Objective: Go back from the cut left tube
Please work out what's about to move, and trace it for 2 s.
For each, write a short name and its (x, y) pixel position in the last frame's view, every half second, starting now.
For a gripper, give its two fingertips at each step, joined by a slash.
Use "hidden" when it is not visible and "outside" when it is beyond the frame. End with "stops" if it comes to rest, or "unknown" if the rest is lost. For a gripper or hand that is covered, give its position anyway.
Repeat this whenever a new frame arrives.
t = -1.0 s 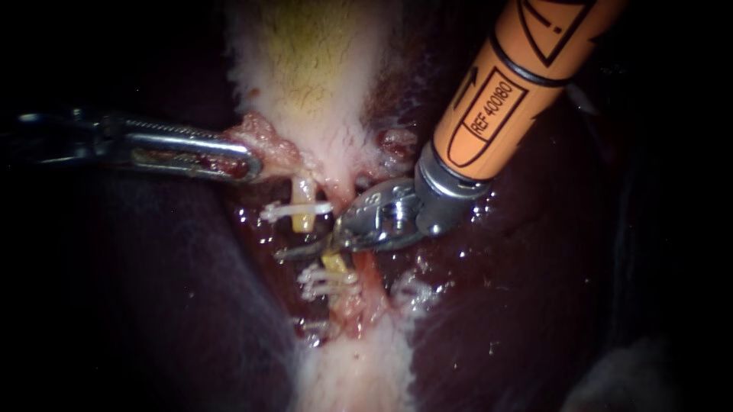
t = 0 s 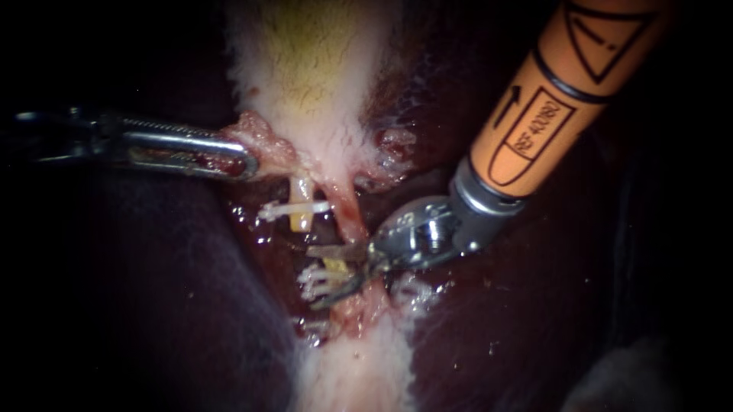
left gripper: (254, 164)/(250, 174) (252, 162)/(247, 173) (251, 161)/(246, 172) (257, 161)/(252, 171) (279, 157)/(275, 168)
right gripper: (307, 251)/(312, 307) (381, 230)/(390, 295) (454, 214)/(460, 279) stops

